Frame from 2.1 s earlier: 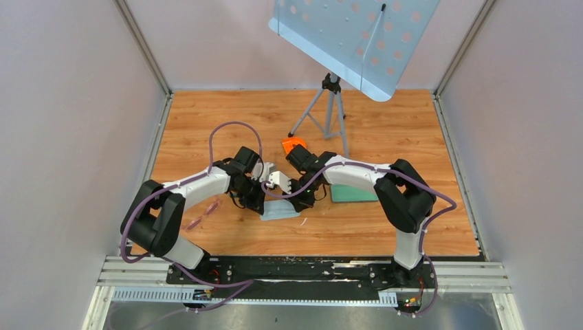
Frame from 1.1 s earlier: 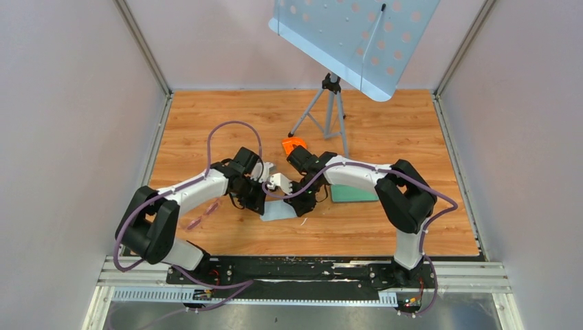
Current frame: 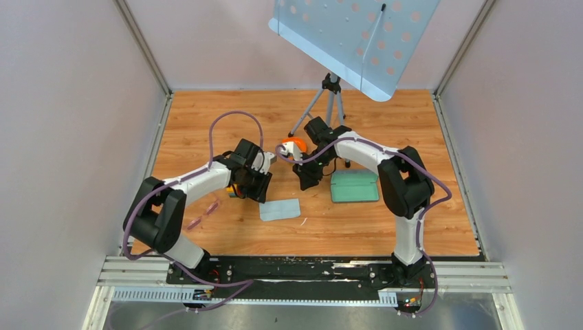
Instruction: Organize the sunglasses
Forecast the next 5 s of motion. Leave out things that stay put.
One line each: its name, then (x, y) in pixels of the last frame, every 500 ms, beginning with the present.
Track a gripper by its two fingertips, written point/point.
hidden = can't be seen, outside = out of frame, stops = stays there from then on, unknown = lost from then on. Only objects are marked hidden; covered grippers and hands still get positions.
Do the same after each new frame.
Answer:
light blue cleaning cloth: (280, 210) (280, 210) (279, 210) (278, 210) (278, 210) (278, 210) (279, 210) (283, 206) (300, 201) (325, 198) (351, 200)
robot's left gripper: (259, 198)/(265, 201) (260, 200)/(264, 202) (262, 202)/(262, 202) (261, 203)/(261, 203) (261, 202)/(261, 202) (261, 202)/(261, 202) (261, 202)/(261, 202) (269, 197)/(269, 197) (288, 198)/(288, 198) (312, 194)/(312, 194) (339, 195)/(339, 195)
robot's right gripper: (301, 190)/(301, 185) (302, 192)/(302, 188) (299, 196)/(298, 191) (296, 200)/(295, 194) (294, 200)/(294, 197) (294, 200)/(293, 198) (293, 199)/(293, 199) (298, 198)/(298, 198) (311, 197)/(311, 197) (341, 196)/(341, 196) (369, 197)/(369, 197)

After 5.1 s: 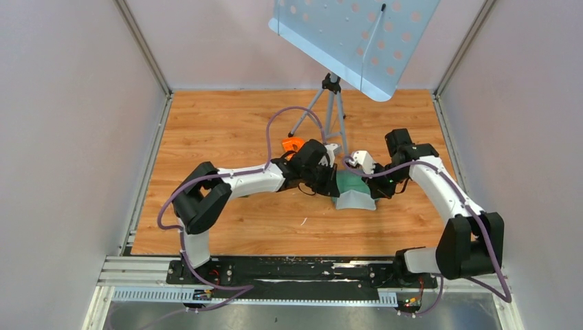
robot's right gripper: (372, 197)/(372, 197) (370, 196)/(370, 196) (371, 190)/(371, 190) (372, 185)/(372, 185) (372, 183)/(372, 183) (372, 184)/(372, 184) (374, 181)/(374, 181) (376, 191)/(376, 191) (377, 202)/(377, 202) (375, 194)/(375, 194) (373, 188)/(373, 188)

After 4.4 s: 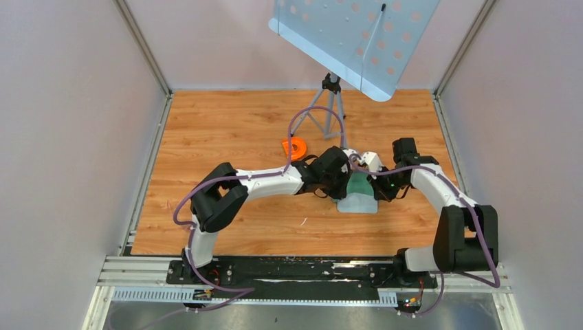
robot's left gripper: (346, 196)/(346, 196) (342, 189)/(342, 189) (342, 186)/(342, 186) (339, 186)/(339, 186) (338, 186)/(339, 186) (329, 188)/(333, 191) (262, 178)/(277, 184) (226, 185)/(244, 189) (193, 176)/(212, 173) (198, 180)/(211, 176) (204, 198)/(214, 195)
robot's right gripper: (375, 198)/(375, 198) (374, 188)/(374, 188) (373, 186)/(373, 186) (372, 186)/(372, 186) (373, 180)/(374, 178) (376, 186)/(378, 184) (376, 201)/(380, 196) (373, 204)/(377, 198) (320, 190)/(320, 183) (269, 193)/(268, 187) (297, 195)/(296, 188)

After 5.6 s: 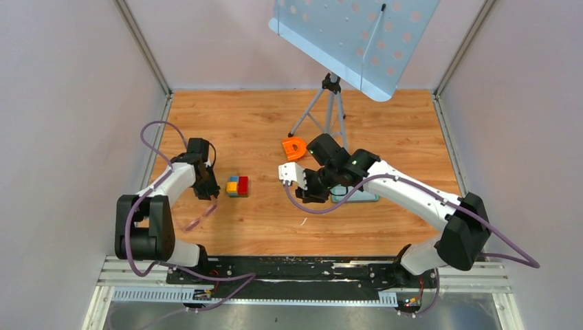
pink sunglasses: (200, 214) (208, 194) (229, 182) (268, 204) (281, 207) (282, 207) (282, 207) (282, 207) hidden hidden hidden
robot's left gripper: (211, 198)/(216, 196) (212, 187)/(212, 187) (250, 170)/(250, 170) (297, 206)/(297, 206) (302, 191)/(310, 195) (273, 207)/(276, 220) (281, 204)/(281, 213) (281, 206)/(281, 212) (281, 209)/(281, 209) (301, 221)/(301, 221) (303, 225)/(303, 225)
robot's right gripper: (303, 202)/(302, 195) (310, 202)/(310, 194) (344, 188)/(346, 182) (365, 191)/(368, 185) (367, 193)/(370, 187) (364, 197)/(367, 191) (363, 199)/(367, 193) (364, 199)/(367, 193) (364, 199)/(368, 193) (361, 180)/(361, 180) (341, 197)/(341, 197)

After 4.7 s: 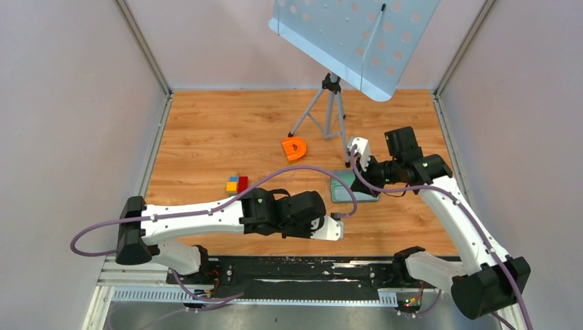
robot's left gripper: (301, 223)/(301, 223) (308, 227)/(308, 227) (314, 225)/(314, 225) (318, 223)/(318, 223) (305, 231)/(305, 231) (290, 226)/(290, 226) (286, 225)/(286, 225) (288, 231)/(288, 231) (287, 222)/(287, 222) (286, 221)/(286, 221) (287, 230)/(287, 230)
robot's right gripper: (351, 189)/(351, 189) (331, 202)/(331, 202) (324, 207)/(324, 207) (322, 217)/(322, 217) (323, 180)/(323, 180) (301, 162)/(301, 162) (297, 176)/(297, 176) (264, 176)/(264, 176) (276, 204)/(276, 204) (279, 214)/(279, 214) (285, 184)/(285, 182)

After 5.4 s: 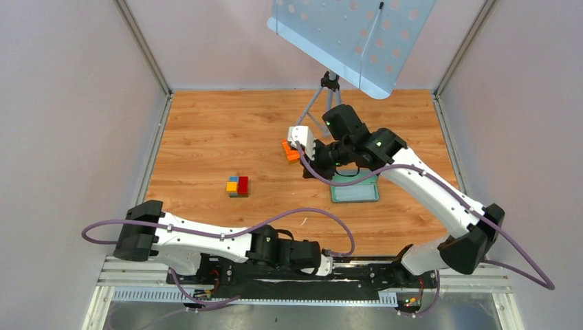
pink sunglasses: hidden hidden hidden (305, 233) (307, 231) (307, 233) (308, 233) (307, 232) (308, 231) (320, 221) (352, 193)
robot's left gripper: (288, 250)/(288, 250) (283, 242)/(283, 242) (296, 236)/(296, 236) (307, 233)/(307, 233) (313, 228)/(313, 228) (315, 227)/(315, 227) (315, 227)/(315, 227) (315, 226)/(315, 226) (313, 224)/(314, 224) (301, 203)/(307, 206) (275, 194)/(288, 197)
robot's right gripper: (303, 176)/(304, 173) (338, 171)/(338, 168) (357, 202)/(357, 197) (339, 228)/(328, 210) (335, 227)/(323, 211) (329, 226)/(318, 207) (329, 229)/(319, 212) (327, 227)/(318, 212) (327, 224)/(319, 212) (340, 220)/(334, 207) (368, 200)/(367, 187)

